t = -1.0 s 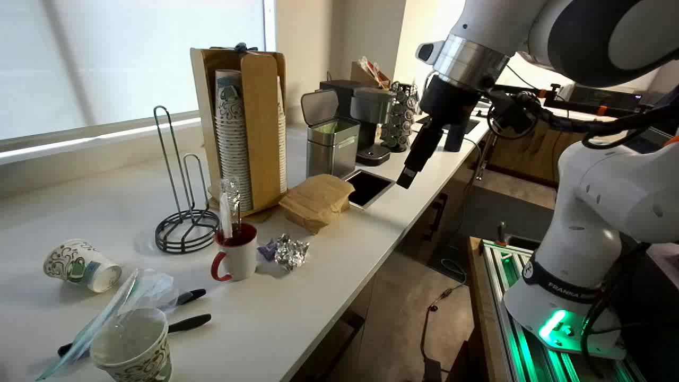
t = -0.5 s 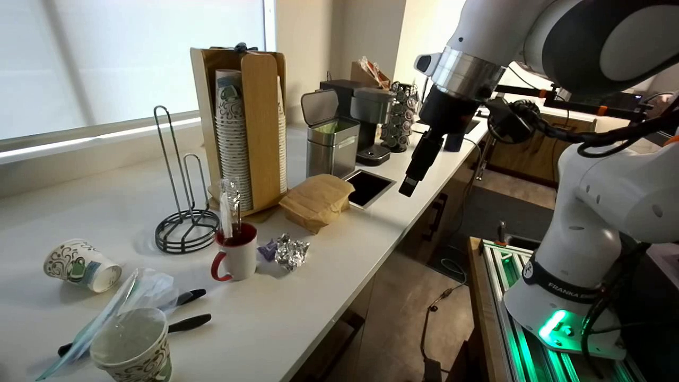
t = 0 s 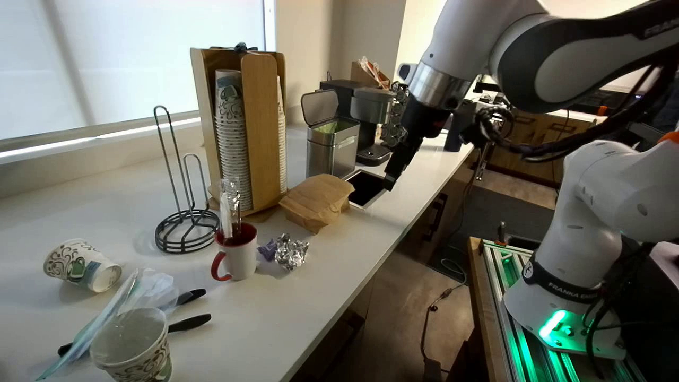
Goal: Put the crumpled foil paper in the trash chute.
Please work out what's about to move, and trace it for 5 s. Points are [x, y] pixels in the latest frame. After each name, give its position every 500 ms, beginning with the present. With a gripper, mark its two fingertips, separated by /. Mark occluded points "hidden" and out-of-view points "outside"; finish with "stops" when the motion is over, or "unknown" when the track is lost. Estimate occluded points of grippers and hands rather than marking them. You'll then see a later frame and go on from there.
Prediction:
gripper: [399, 169]/[386, 188] [363, 189]/[360, 212] [358, 186]/[355, 210] [321, 197]/[320, 224] [308, 211]/[307, 238] [300, 216]/[305, 243] [292, 212]/[299, 239] [277, 225]/[286, 252] [271, 233]/[282, 260] [280, 231]/[289, 257] [283, 238]/[292, 264]

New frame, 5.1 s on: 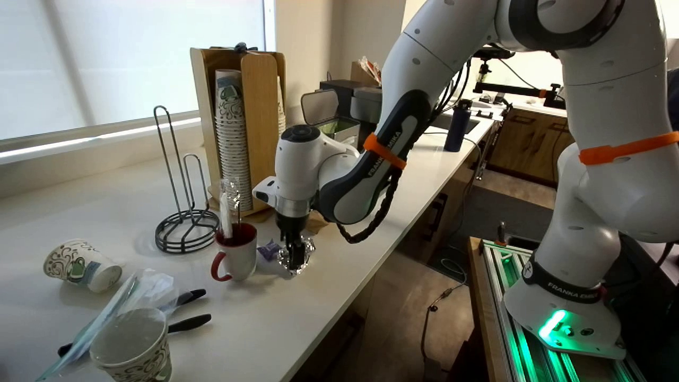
crumpled aluminum foil: [295, 254] [299, 247] [303, 246] [331, 231] [376, 204] [386, 198] [400, 186] [417, 179] [425, 169] [414, 152] [389, 151]
gripper: [284, 241]/[293, 266] [287, 252]/[292, 267] [289, 257]/[290, 259] [310, 246]/[310, 249] [362, 211]/[362, 213] [371, 205]/[371, 208] [384, 192]/[384, 194] [414, 181]/[414, 183] [417, 172]/[417, 174] [402, 153]/[402, 155] [378, 156]/[378, 157]

